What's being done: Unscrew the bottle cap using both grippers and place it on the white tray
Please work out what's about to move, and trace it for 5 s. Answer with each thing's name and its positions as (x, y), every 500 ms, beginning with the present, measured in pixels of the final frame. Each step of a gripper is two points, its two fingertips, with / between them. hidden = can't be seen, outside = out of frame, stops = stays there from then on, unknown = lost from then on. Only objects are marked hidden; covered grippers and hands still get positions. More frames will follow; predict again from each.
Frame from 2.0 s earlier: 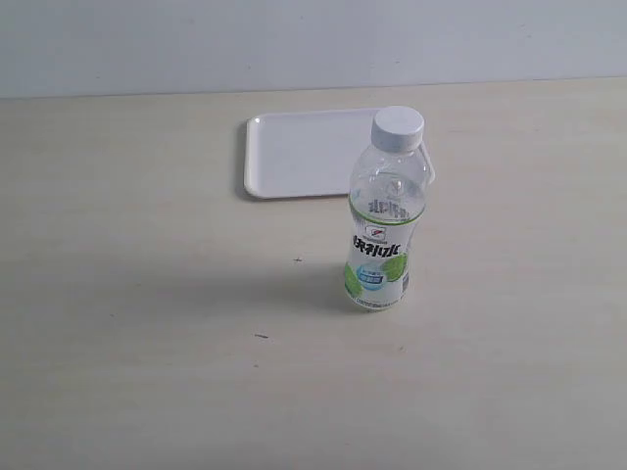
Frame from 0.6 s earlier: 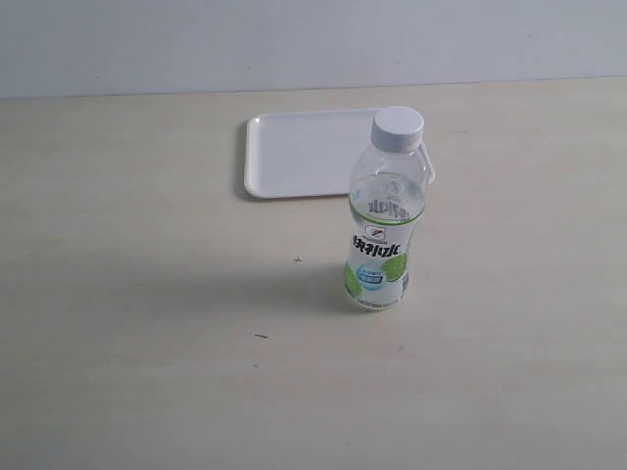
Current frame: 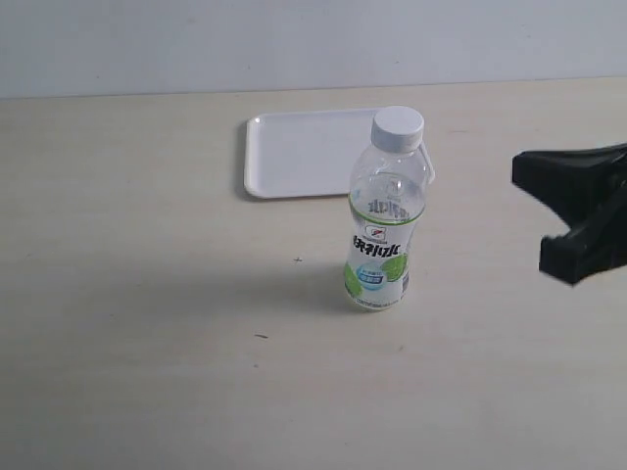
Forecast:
robot's right gripper: (507, 171)/(507, 171) (464, 320)/(479, 302) (441, 312)/(498, 253) (412, 320)/(461, 266) (394, 304)/(444, 250) (383, 258)/(433, 204) (368, 273)/(412, 221) (352, 261)/(390, 208) (343, 261)/(377, 207) (344, 257)/(375, 205) (342, 251)/(373, 203)

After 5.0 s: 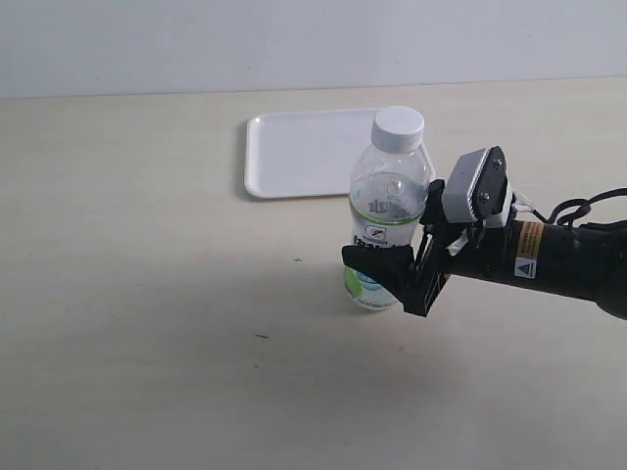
clear plastic bottle with green and white label: (384, 224) (384, 224) (381, 234) (379, 240) (380, 239) (381, 237) (382, 240) (385, 245) (383, 251) stops
white bottle cap: (398, 129) (397, 129) (388, 142) (382, 149) (384, 147) (387, 143) (386, 146) (381, 151) (379, 161) stops
robot's left gripper: outside outside outside outside outside (163, 60)/(176, 65) (247, 39)/(312, 70) (305, 57)/(371, 106) (348, 78)/(408, 137) (348, 113)/(409, 169) (351, 119)/(414, 174)
robot's right gripper: (342, 251)/(373, 203) (347, 243)/(370, 207) (343, 265)/(360, 221) (344, 266)/(360, 221) (345, 266)/(362, 221) (346, 267)/(364, 223) (346, 269)/(362, 224) (353, 274)/(368, 228) (353, 285)/(364, 236) stops

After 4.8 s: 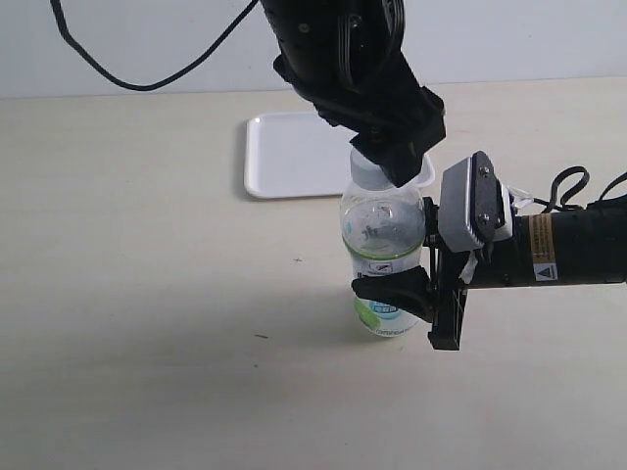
robot's left gripper: (345, 121)/(405, 177) (353, 133)/(416, 187) (348, 136)/(407, 191) (351, 140)/(402, 190) (353, 148)/(400, 198) (352, 147)/(400, 197) (351, 145)/(402, 193) (338, 139)/(392, 186) (350, 148)/(391, 182) (356, 154)/(397, 184) (354, 169)/(412, 177)

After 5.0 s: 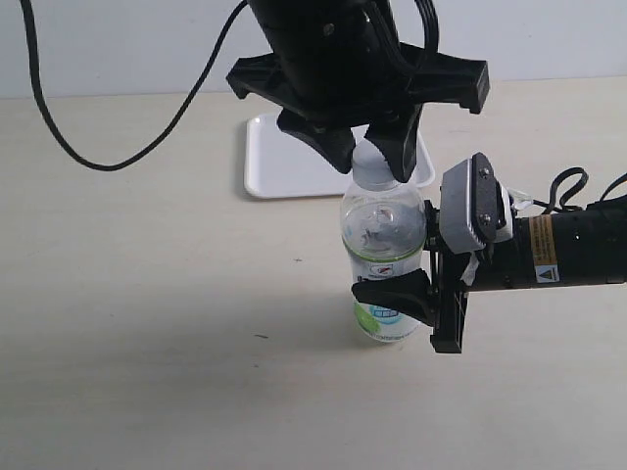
robot's left gripper: (354, 169)/(412, 177) (351, 177)/(414, 168) (330, 173)/(437, 169) (334, 141)/(413, 191) (354, 127)/(387, 206) (352, 113)/(412, 178) (355, 123)/(409, 170) (356, 131)/(420, 168) (366, 138)/(433, 172) (366, 138)/(431, 171) (367, 138)/(423, 167)

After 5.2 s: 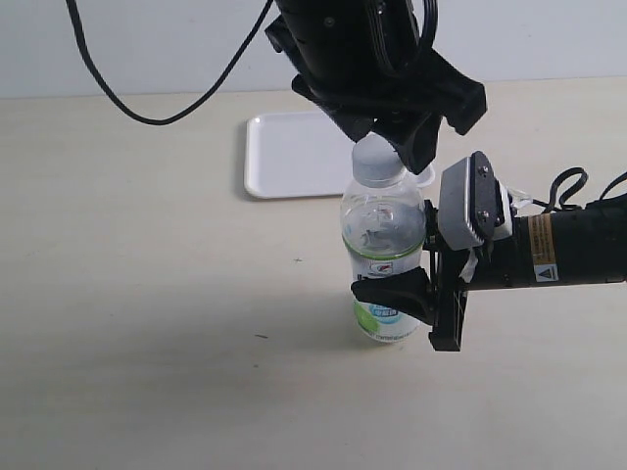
robot's left gripper: (366, 137)/(424, 168) (354, 162)/(410, 195) (344, 141)/(399, 176) (346, 148)/(401, 182) (345, 145)/(401, 179) (355, 151)/(399, 177) (352, 157)/(405, 172) (354, 164)/(415, 151) (346, 161)/(410, 150) (315, 139)/(426, 175) (324, 130)/(426, 174)

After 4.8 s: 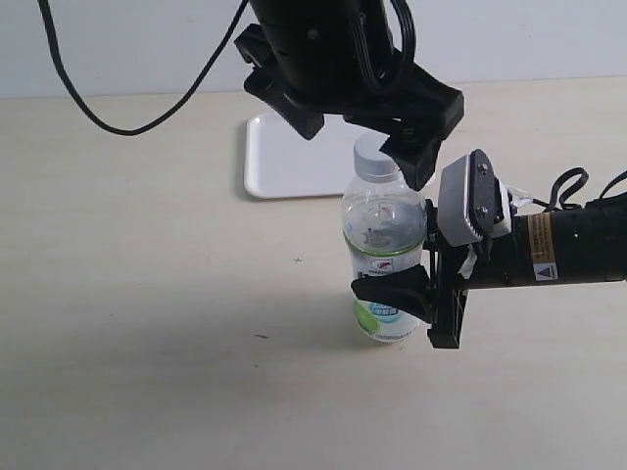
robot's left gripper: (319, 134)/(422, 182) (340, 137)/(418, 167) (355, 146)/(436, 170) (363, 150)/(416, 166) (355, 158)/(413, 164) (349, 170)/(411, 156) (319, 161)/(444, 171) (346, 126)/(410, 207) (371, 102)/(411, 197) (374, 136)/(392, 184) (371, 139)/(397, 180)

